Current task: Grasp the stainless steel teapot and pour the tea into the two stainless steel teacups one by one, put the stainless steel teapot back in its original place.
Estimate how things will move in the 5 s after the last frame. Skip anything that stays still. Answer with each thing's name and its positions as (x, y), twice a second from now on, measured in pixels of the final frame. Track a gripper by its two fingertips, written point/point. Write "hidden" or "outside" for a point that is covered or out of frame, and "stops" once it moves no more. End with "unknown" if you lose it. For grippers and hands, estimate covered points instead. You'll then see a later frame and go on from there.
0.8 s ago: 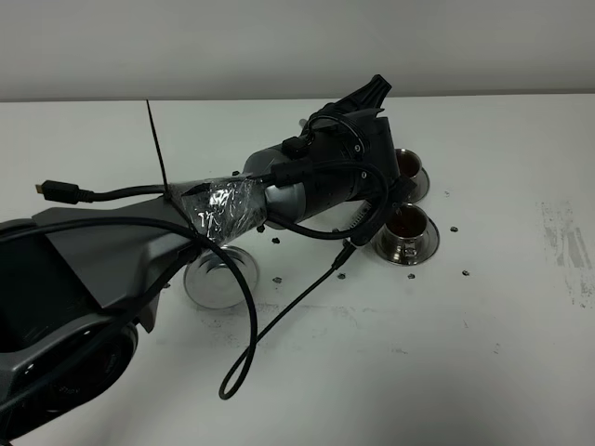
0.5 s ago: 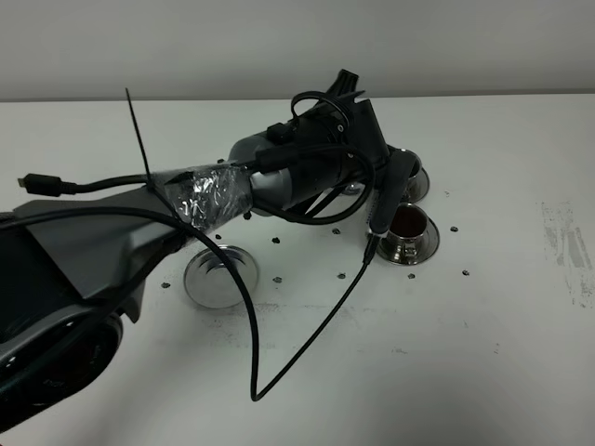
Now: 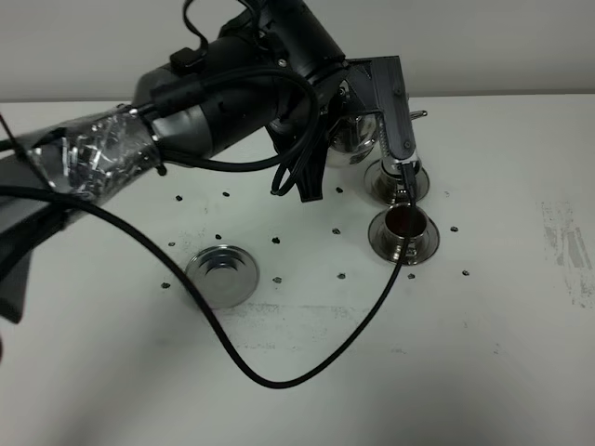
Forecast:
stainless steel teapot: (350, 133) (350, 234) (363, 293) (356, 288) (268, 243) (220, 231) (217, 246) (217, 261) stops
black robot gripper: (308, 151)/(304, 138) (309, 249)/(303, 236) (322, 307)/(315, 294) (315, 303)/(308, 291) (234, 269)/(224, 258) (194, 266)/(183, 256) (195, 281)/(182, 272) (196, 288)/(182, 279) (186, 242)/(165, 226) (177, 197)/(147, 174) outside

